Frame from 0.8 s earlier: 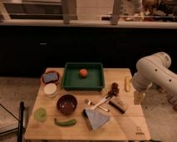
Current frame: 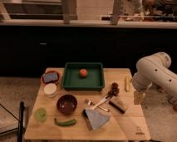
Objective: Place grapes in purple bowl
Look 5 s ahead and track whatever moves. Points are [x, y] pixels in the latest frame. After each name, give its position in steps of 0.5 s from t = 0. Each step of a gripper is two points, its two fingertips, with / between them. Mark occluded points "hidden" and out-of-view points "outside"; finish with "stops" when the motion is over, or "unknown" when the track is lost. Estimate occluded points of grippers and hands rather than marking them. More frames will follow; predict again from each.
robot's right gripper: [136, 104]/[131, 84] [136, 104]/[131, 84] [132, 104]/[127, 84] [130, 103]/[124, 84] [127, 103]/[121, 84] [125, 102]/[119, 84] [124, 101]/[117, 84] [124, 101]/[116, 84] [123, 100]/[115, 84] [123, 99]/[114, 84] [123, 99]/[113, 84]

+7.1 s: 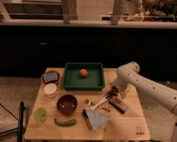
dark red grape bunch: [114, 90] [114, 90] [114, 90] [114, 90] [114, 92] [115, 93] [115, 90] [116, 88] [112, 89] [108, 90] [104, 91]
robot's right gripper: [122, 99]/[110, 86] [122, 100]/[110, 87] [122, 99]/[111, 86] [122, 99]/[110, 88] [118, 97]/[113, 92] [117, 94]/[116, 93] [118, 91]/[117, 90] [119, 88]/[118, 87] [118, 86]/[117, 85] [116, 85]/[115, 84] [109, 86]/[108, 85]

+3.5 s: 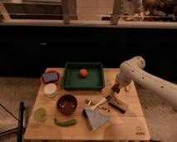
dark red grape bunch: [116, 88] [112, 89] [108, 90] [104, 91] [100, 92] [96, 93] [92, 94] [88, 95] [85, 96] [83, 97] [80, 98]
robot's right gripper: [119, 88]/[118, 87] [118, 86]/[117, 85] [116, 85]/[115, 84] [109, 86]/[108, 85] [103, 86]/[102, 86] [97, 88]/[96, 87] [92, 90]/[91, 89] [89, 92]/[88, 92] [86, 94]/[85, 94] [83, 97]/[82, 96] [79, 98]/[78, 98]

